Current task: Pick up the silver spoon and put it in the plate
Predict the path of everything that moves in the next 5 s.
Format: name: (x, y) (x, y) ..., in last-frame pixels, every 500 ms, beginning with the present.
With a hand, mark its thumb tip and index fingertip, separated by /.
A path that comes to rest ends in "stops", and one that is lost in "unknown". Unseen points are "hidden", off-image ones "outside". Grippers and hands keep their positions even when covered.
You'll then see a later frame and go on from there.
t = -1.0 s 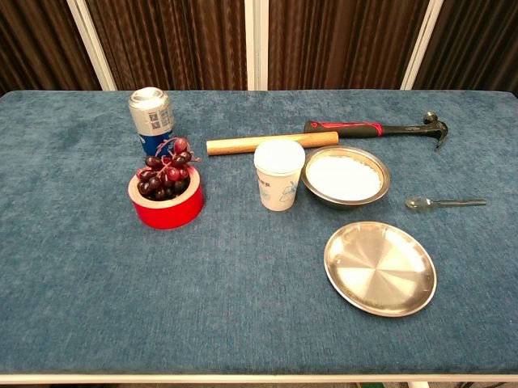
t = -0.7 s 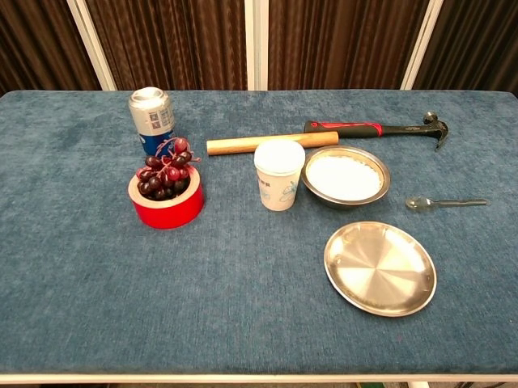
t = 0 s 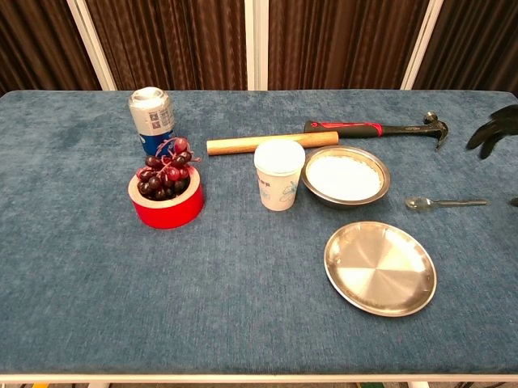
silver translucent spoon: (444, 203) (444, 203) (444, 203) (444, 203) (443, 201) (453, 177) (395, 149) (368, 166) (360, 166) (371, 156) (374, 138)
five-fingered robot hand: (510, 202)/(482, 157) (469, 203)/(460, 180) (457, 209)/(457, 194) (456, 209)/(460, 199) (454, 207)/(461, 199) (467, 181)/(474, 172) (413, 146)/(403, 142) (386, 159)/(376, 156) (375, 161)/(366, 157) (390, 154)/(381, 148) (391, 140)/(384, 133)

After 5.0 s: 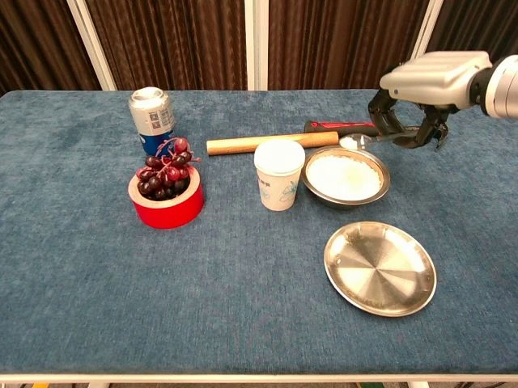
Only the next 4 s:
silver translucent spoon: (377, 139) (325, 129) (295, 136) (283, 130) (285, 120) (325, 144) (385, 192) (377, 257) (376, 258)
five-fingered robot hand: (394, 141)/(388, 133) (346, 126)/(336, 122) (315, 120)/(302, 120) (299, 118)/(283, 116) (301, 107)/(286, 105) (340, 136)/(327, 130) (401, 193)/(389, 182) (398, 252)/(374, 236) (507, 171)/(474, 113)

